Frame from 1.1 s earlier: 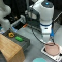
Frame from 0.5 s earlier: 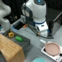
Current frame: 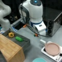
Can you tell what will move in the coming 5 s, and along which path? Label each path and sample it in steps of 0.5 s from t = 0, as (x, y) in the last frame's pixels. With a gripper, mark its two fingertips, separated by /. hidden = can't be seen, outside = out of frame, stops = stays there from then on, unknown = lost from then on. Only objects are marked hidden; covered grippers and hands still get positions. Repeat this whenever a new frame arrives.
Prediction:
orange toy carrot: (38, 35) (31, 34) (25, 34) (20, 37) (19, 39) (20, 40) (22, 41) (23, 42) stops
gripper: (38, 36)/(36, 34) (32, 34)/(29, 32) (25, 35)/(23, 33) (21, 38)/(18, 36) (19, 40)/(17, 38) (21, 41)/(19, 39) (24, 41)/(20, 39) (25, 42)/(20, 38) (24, 41)/(20, 36) (25, 35)/(22, 30) (29, 29)/(29, 24)

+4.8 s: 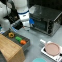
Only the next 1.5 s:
gripper: (28, 31)/(27, 26) (31, 27)/(33, 22) (31, 27)/(36, 22) (34, 28)/(40, 23)

